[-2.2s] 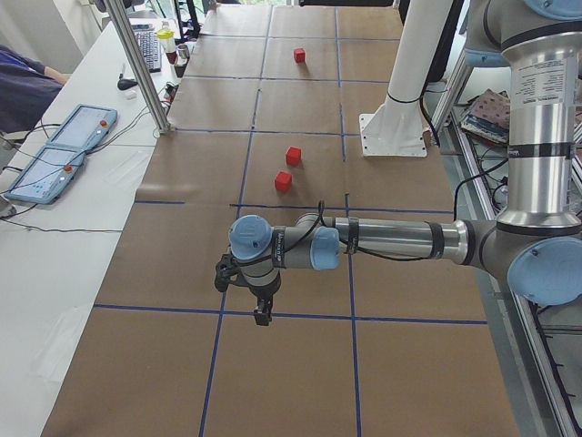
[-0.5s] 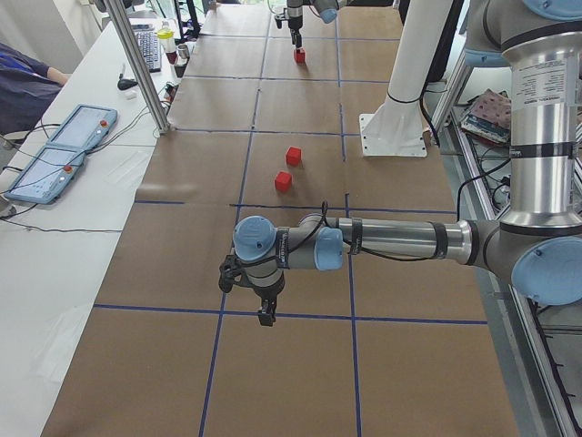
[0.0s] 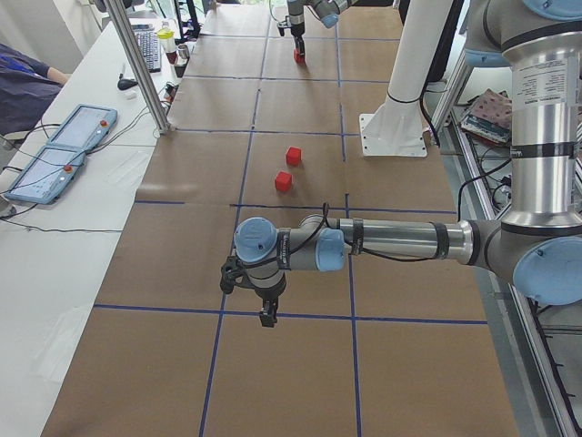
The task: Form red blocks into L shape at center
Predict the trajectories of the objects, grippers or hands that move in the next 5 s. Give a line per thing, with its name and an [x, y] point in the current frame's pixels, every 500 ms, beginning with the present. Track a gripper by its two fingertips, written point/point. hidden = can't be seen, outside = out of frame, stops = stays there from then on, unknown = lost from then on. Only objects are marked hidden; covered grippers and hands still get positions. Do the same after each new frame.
red cube: [299, 56] [299, 56] [299, 56] [295, 74] [291, 93] [292, 116] [294, 126] stops
robot's right gripper: [303, 62]/[299, 53] [304, 64]/[301, 56] [301, 64]/[299, 59] [291, 71]/[290, 66] [293, 100]/[293, 94] [293, 125]/[294, 118] [296, 134]/[296, 127] [298, 136]/[298, 128] [298, 137]/[299, 128] [290, 129]/[292, 117] [262, 95]/[265, 85]

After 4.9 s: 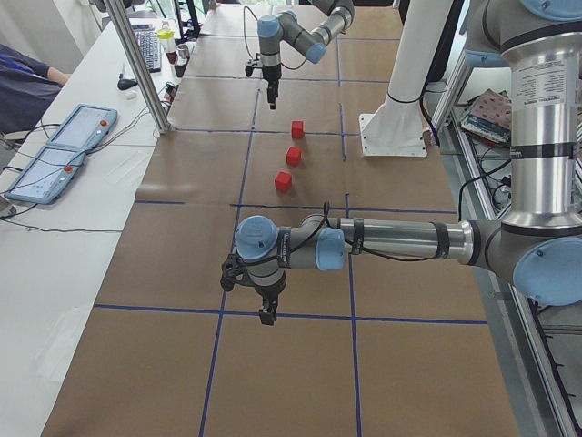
red cube: [293, 156] [293, 156] [293, 156] hidden hidden hidden [293, 156] [293, 156] [293, 156] [288, 148] [282, 141]
robot's left gripper: [272, 317]/[279, 286] [259, 301]/[268, 271] [235, 275]/[248, 247] [230, 249]/[246, 223] [254, 193]/[266, 172] [278, 156]/[285, 139] [283, 153]/[289, 138] [286, 160]/[291, 145] [287, 165]/[293, 150] [288, 163]/[291, 154] [280, 150]/[282, 142]
robot's right gripper: [269, 105]/[272, 95] [252, 68]/[253, 59] [263, 34]/[261, 27] [296, 14]/[291, 7] [311, 8]/[307, 1] stops

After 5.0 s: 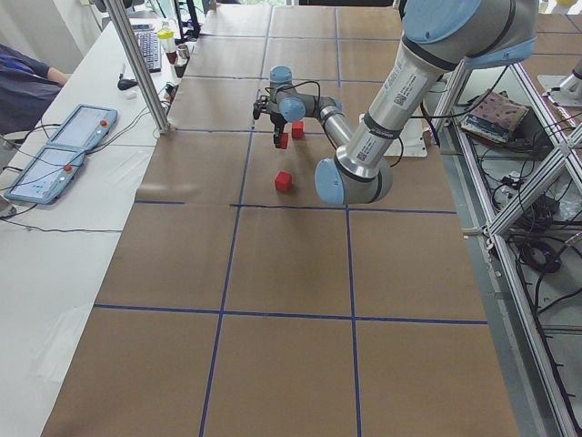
red cube: [282, 140] [280, 133] [281, 128] [284, 129] [285, 129] [286, 129] [286, 129] [286, 129] [286, 129] [286, 129] hidden
robot's left gripper: [279, 149]/[281, 141] [274, 137]/[275, 129] [278, 134]/[279, 126] [280, 135]/[281, 127] [281, 136]/[282, 128] [283, 136]/[284, 128] [283, 136]/[284, 128] [283, 136]/[284, 128] [283, 137]/[285, 125] [277, 131]/[279, 117] [267, 144]/[271, 129]

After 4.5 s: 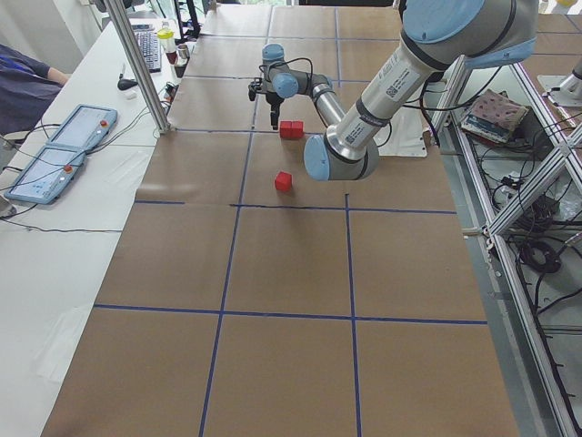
red cube: [283, 181] [283, 181] [283, 181] [283, 181] [283, 181] [284, 180] [283, 175] [279, 160] [278, 143] [277, 139] [277, 136]
robot's left gripper: [276, 131]/[278, 117] [266, 145]/[271, 130] [269, 172]/[277, 155] [271, 179]/[279, 163] [276, 183]/[283, 167] [279, 187]/[286, 172] [280, 185]/[284, 175] [277, 169]/[278, 160] [282, 151]/[274, 144] [284, 143]/[272, 140] [284, 142]/[272, 141]

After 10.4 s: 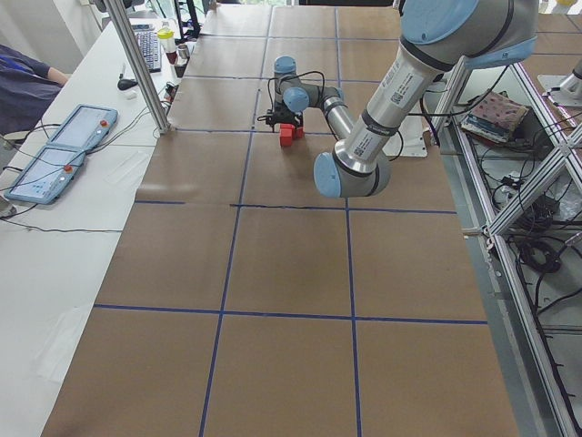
robot's left gripper: [294, 134]/[274, 133] [293, 129]/[272, 125] [280, 155]/[266, 142] [254, 208]/[255, 188] [247, 289]/[257, 260] [269, 328]/[276, 294] [269, 327]/[273, 293] stops

